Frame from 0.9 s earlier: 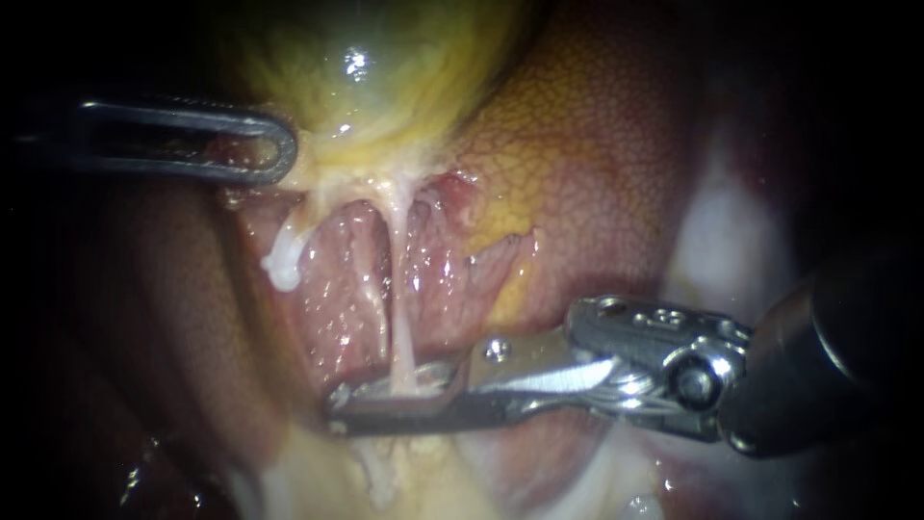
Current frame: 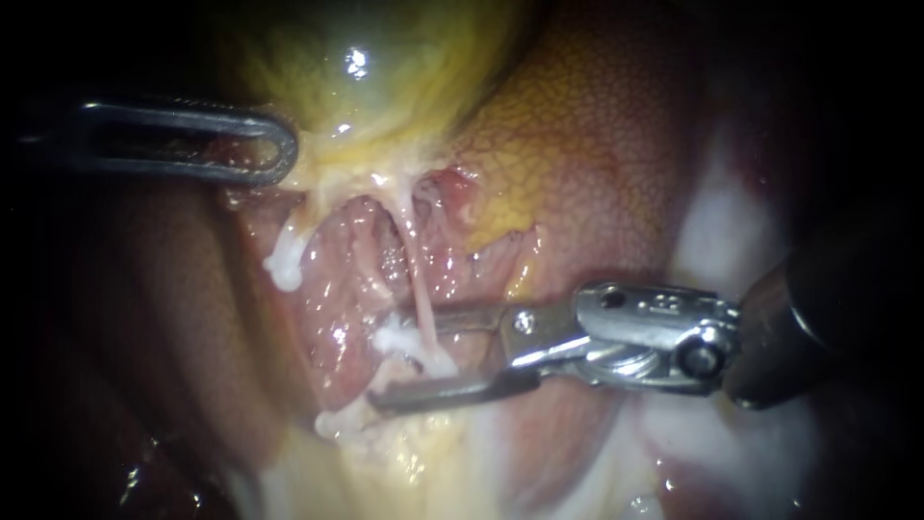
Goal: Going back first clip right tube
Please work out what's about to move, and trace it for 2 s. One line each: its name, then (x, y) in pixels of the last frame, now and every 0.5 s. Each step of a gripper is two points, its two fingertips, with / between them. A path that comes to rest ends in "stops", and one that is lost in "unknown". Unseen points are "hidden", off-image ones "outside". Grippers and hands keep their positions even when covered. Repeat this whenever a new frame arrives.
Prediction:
white surgical clip: (414, 350) (502, 325) (424, 351) (429, 354) (445, 363)
thin pink tissue tube: (419, 282) (453, 273) (423, 285) (430, 289) (456, 293)
green-yellow gallbladder: (372, 72) (372, 72) (372, 72) (376, 74) (390, 82)
left gripper: (296, 143)/(293, 155) (293, 144)/(290, 156) (293, 143)/(290, 155) (306, 146)/(303, 157) (360, 157)/(357, 169)
right gripper: (385, 321)/(374, 402) (479, 285)/(484, 389) (537, 247)/(541, 355) (539, 250)/(543, 360) (544, 250)/(549, 360)

